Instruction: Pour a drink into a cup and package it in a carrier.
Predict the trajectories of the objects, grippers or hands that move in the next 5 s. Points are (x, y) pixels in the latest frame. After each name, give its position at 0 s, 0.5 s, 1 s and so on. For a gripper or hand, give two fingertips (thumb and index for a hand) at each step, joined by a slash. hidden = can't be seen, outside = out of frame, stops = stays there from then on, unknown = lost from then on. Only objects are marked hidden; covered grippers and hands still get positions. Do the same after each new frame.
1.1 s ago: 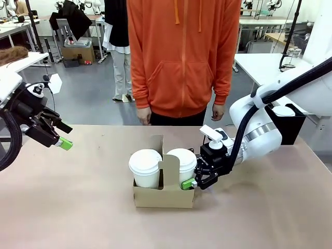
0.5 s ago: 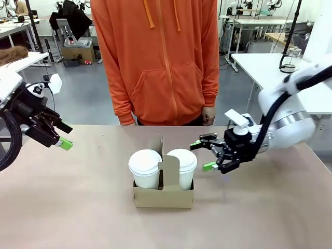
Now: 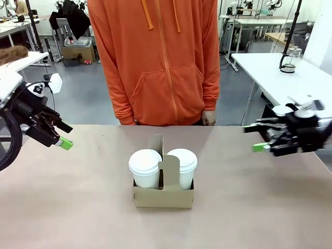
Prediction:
brown cardboard cup carrier: (163, 179) (163, 179) (163, 179) (163, 179) (164, 178) (186, 130) (246, 79) (283, 65) (300, 66) stops
white lidded paper cup: (146, 173) (146, 173) (146, 173) (146, 173) (147, 171) (178, 122) (247, 76) (275, 63) (295, 63) stops
white lidded paper cup: (181, 172) (181, 172) (181, 172) (181, 172) (182, 171) (202, 124) (251, 70) (295, 62) (306, 62) hidden hidden
hand on the left: outside (142, 132)/(139, 137) (147, 128)/(144, 133) (153, 109)/(151, 115) (164, 136)/(159, 140) (197, 98)/(192, 101) (254, 51)/(250, 56) (298, 44)/(296, 48) (315, 48)/(316, 51) (319, 47)/(318, 52) (206, 102)/(210, 106)
hand on the right: (204, 123)/(206, 127) (207, 125)/(210, 129) (211, 125)/(213, 130) (211, 125)/(213, 128) (203, 109)/(203, 113) (199, 102)/(198, 105) outside outside outside outside outside
robot's right gripper: (243, 132)/(252, 148) (295, 145)/(294, 152) (297, 150)/(296, 156) stops

